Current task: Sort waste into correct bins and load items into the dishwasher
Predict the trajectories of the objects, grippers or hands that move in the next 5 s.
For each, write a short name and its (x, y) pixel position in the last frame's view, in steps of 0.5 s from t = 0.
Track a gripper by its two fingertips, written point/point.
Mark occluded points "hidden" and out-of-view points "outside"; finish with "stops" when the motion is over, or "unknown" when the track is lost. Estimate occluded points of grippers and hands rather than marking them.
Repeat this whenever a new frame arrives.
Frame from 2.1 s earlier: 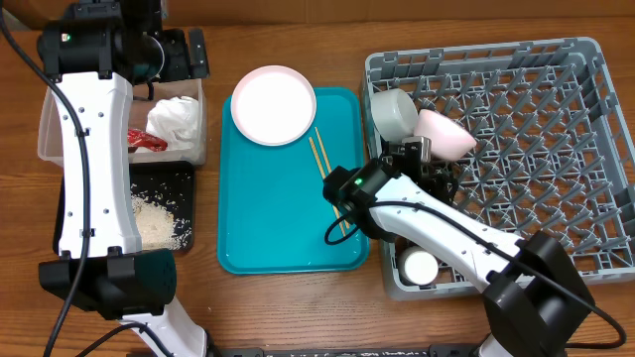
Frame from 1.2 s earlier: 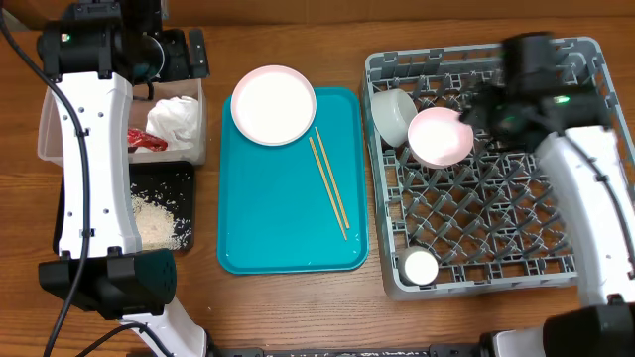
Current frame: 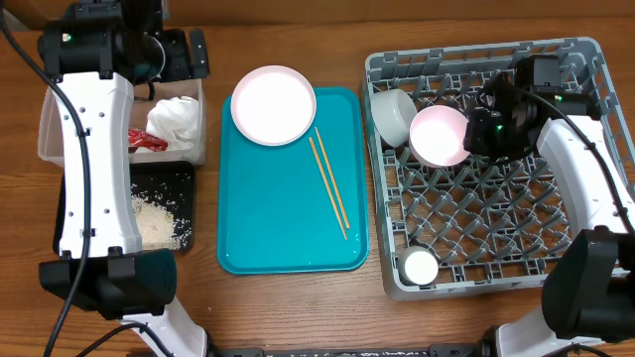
small pink bowl: (440, 136) (474, 124) (476, 134) (451, 145) (430, 154) (412, 174) (407, 179) stops
pink plate: (273, 105) (273, 105) (273, 105) (273, 105) (273, 105) (273, 105) (273, 105) (271, 105) (269, 109) (295, 110) (416, 41)
robot's right gripper: (466, 142)/(466, 142) (509, 138)/(509, 138) (505, 169)/(506, 169) (471, 153)/(471, 153) (447, 164)/(449, 164) (396, 175)/(439, 175) (305, 84)/(341, 90) (298, 117)/(319, 120) (304, 119)/(314, 120) (324, 114)/(324, 114) (513, 39)/(513, 39)

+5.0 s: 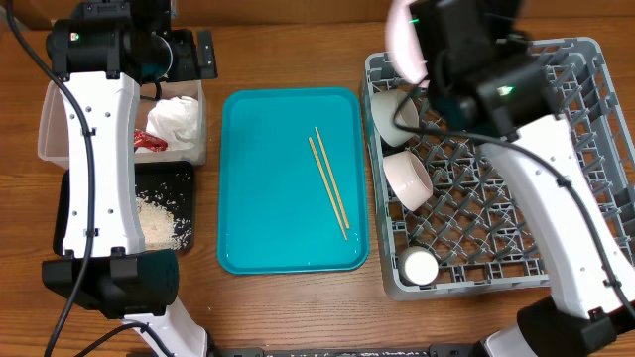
pink plate: (411, 38) (480, 78) (457, 98) stops
robot's right gripper: (507, 38)/(507, 38) (507, 77)/(507, 77) (470, 89)/(511, 83) (473, 37)/(545, 48) (466, 64)/(537, 73) (465, 66)/(536, 75) (465, 69)/(536, 78) (463, 73)/(533, 81) (443, 75)/(508, 81) (400, 86)/(459, 86) (322, 152)/(368, 140)

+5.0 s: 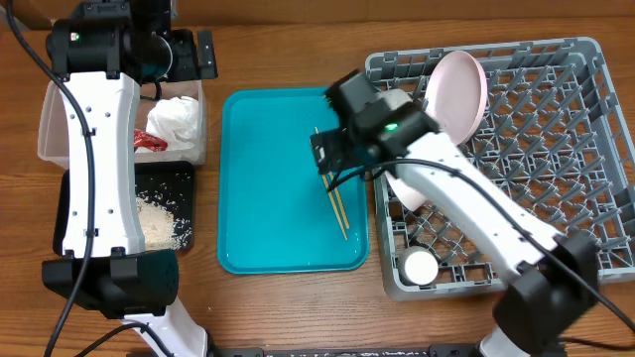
wooden chopstick: (327, 188) (327, 188) (327, 188) (328, 188) (330, 185) (407, 136) (452, 159) (442, 181) stops
wooden chopstick: (332, 178) (332, 178) (332, 178) (337, 176) (345, 174) (346, 174) (346, 174) (346, 174) (346, 174) (346, 174) (347, 168)
robot's right gripper: (320, 156)/(365, 143) (308, 166)/(323, 159) (311, 178)/(319, 174) (320, 171)/(329, 167) (328, 176)/(328, 176) (404, 107)/(404, 107) (452, 140)/(452, 140) (440, 148)/(458, 146) (364, 110)/(389, 104) (328, 150)/(349, 142) (330, 168)/(349, 160)

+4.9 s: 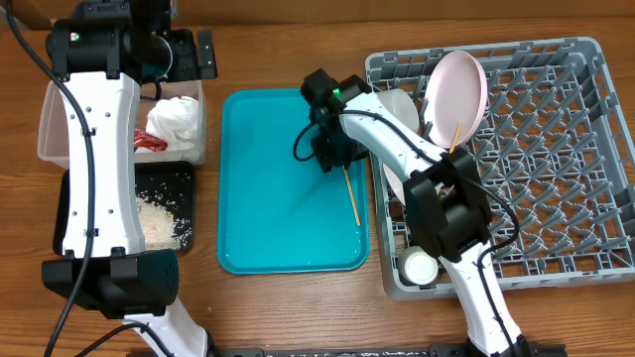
wooden chopstick: (346, 174) (352, 145) (357, 117) (449, 125) (440, 177) (439, 185) stops
robot's right gripper: (329, 167)/(348, 159) (341, 168)/(341, 168) (361, 106)/(361, 106) (450, 125)/(450, 125) (450, 149)/(467, 148) (461, 123)/(492, 123) (443, 124)/(476, 128) (440, 124)/(473, 128) (434, 118)/(479, 123) (418, 90)/(473, 97) (417, 90)/(471, 97)

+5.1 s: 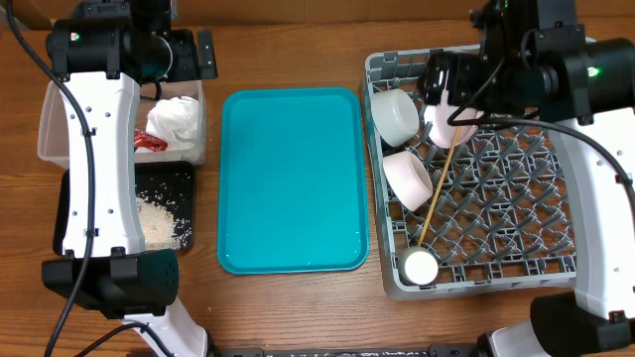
robot's left gripper: (159, 68)/(214, 60) (159, 69)/(214, 60) (159, 69)/(214, 60) (159, 69)/(214, 60) (159, 69)/(214, 60) (159, 69)/(214, 60) (159, 69)/(214, 60) (112, 30)/(180, 22) (121, 125)/(187, 122) (155, 193)/(213, 193) (169, 203)/(226, 207)
robot's right gripper: (421, 80)/(477, 86) (454, 93)/(516, 84) (466, 180)/(523, 173) (458, 198)/(511, 193) (455, 202)/(506, 198) stops

